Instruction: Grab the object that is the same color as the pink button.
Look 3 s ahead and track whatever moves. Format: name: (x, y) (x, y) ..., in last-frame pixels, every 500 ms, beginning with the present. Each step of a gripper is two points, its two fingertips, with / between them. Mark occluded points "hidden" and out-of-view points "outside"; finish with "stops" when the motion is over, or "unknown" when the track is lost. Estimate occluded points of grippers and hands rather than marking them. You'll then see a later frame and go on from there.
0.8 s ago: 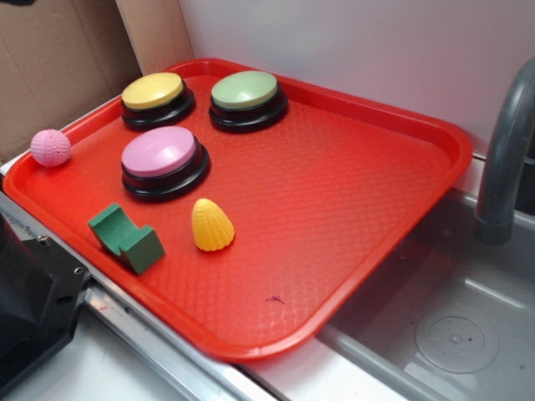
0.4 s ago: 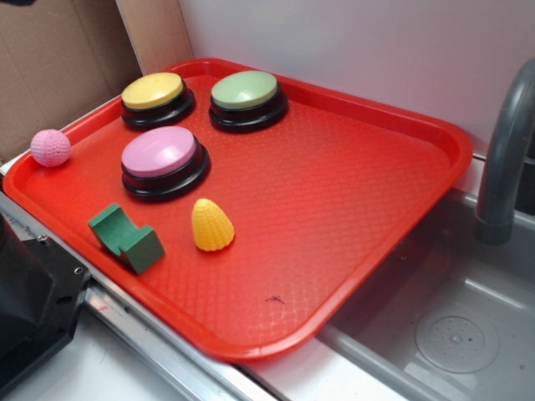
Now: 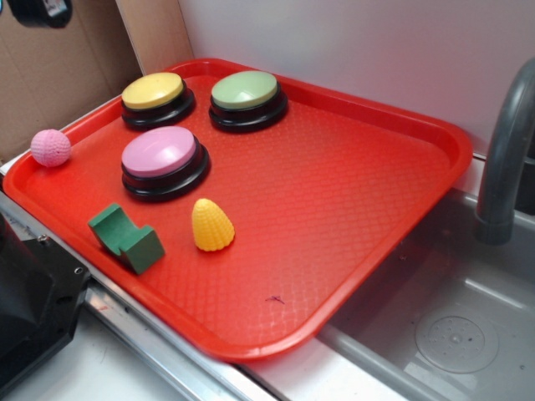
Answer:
pink crocheted ball: (50, 148) (50, 148) (50, 148) (51, 140) (58, 99) (64, 59) (70, 18)
robot's right gripper: (0, 23)/(57, 27) outside/(47, 73) (4, 126)/(67, 112) (21, 150)/(79, 138) (39, 158)/(81, 147) (45, 135)/(83, 126) (68, 23)/(105, 22)

